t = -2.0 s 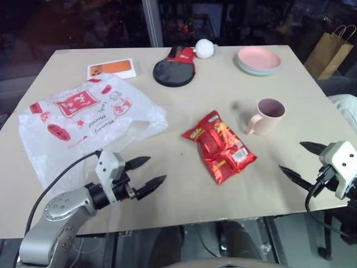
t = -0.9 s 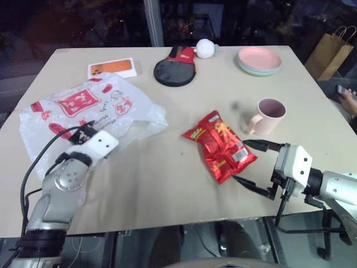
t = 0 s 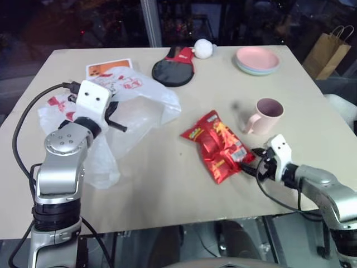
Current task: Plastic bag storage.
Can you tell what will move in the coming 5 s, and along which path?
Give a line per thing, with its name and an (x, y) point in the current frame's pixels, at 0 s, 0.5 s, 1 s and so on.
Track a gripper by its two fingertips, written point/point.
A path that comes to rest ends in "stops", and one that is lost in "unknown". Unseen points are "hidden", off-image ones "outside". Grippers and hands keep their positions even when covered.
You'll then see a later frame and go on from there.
white plastic bag with red print: (112, 118) (119, 119) (129, 117) (137, 118) (137, 120) (137, 126) (137, 127) (140, 126) stops
red snack packet: (220, 147) (213, 146) (192, 144) (171, 144) (168, 159) (166, 130) (153, 116) (146, 115) (139, 114) stops
pink mug: (266, 117) (266, 117) (266, 117) (266, 117) (266, 117) (266, 117) (266, 117) (266, 117) (266, 117) (263, 117) (206, 117)
left gripper: (116, 99)/(118, 102) (124, 97)/(127, 99) (131, 89)/(134, 92) (140, 86)/(143, 89) (136, 85)/(139, 88) (146, 104)/(148, 106) (154, 104)/(157, 107) (152, 94)/(155, 96) (152, 85)/(155, 88) stops
right gripper: (237, 162)/(250, 150) (225, 157)/(234, 149) (211, 152)/(215, 148) (192, 149)/(195, 145) (189, 158)/(192, 154) (184, 132)/(187, 129) (184, 124)/(194, 120) (205, 130)/(225, 124) (226, 135)/(254, 127) (242, 126)/(262, 121) (189, 134)/(210, 126)

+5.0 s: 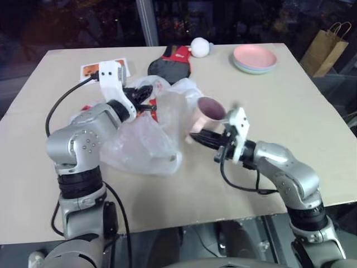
white plastic bag with red print: (143, 125) (142, 126) (142, 126) (145, 126) (151, 125) (156, 124) (157, 123) (157, 124) (156, 125) (154, 127) (153, 126)
red snack packet: (139, 115) (139, 117) (139, 118) (143, 117) (147, 115) (152, 113) stops
pink mug: (206, 117) (184, 111) (162, 106) (165, 105) (173, 106) (181, 108) (184, 110) (184, 112) stops
left gripper: (151, 85)/(153, 88) (148, 85)/(150, 87) (144, 85)/(147, 87) (147, 86)/(149, 88) (150, 87)/(153, 90) (154, 88)/(157, 91) (156, 86)/(159, 89) (158, 86)/(160, 89) (159, 90)/(162, 93) (173, 131)/(177, 148) (168, 169)/(176, 193)
right gripper: (189, 134)/(210, 126) (169, 124)/(188, 117) (150, 114)/(167, 108) (154, 118)/(171, 110) (164, 125)/(179, 115) (173, 132)/(187, 119) (185, 119)/(199, 99) (199, 113)/(213, 95) (208, 102)/(214, 96) (214, 99)/(217, 97) (215, 101)/(219, 99)

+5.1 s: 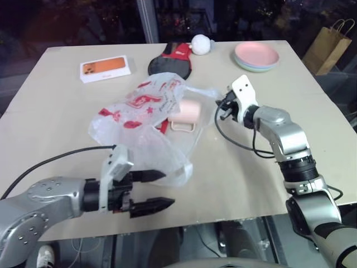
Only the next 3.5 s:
white plastic bag with red print: (153, 126) (152, 121) (168, 90) (187, 54) (204, 38) (215, 105) (219, 111) (223, 114)
red snack packet: (153, 114) hidden hidden hidden (201, 45) hidden hidden hidden
pink mug: (185, 113) (184, 114) (203, 90) (227, 59) (244, 49) (237, 119) (240, 120) (241, 121)
left gripper: (166, 175)/(175, 200) (180, 160)/(199, 183) outside outside outside (172, 87)/(174, 89) (151, 113)/(161, 118) (127, 129)/(146, 136)
right gripper: (215, 102)/(219, 99) (218, 103)/(220, 100) outside outside outside (269, 106)/(273, 101) (270, 149)/(284, 134) (276, 176)/(298, 157)

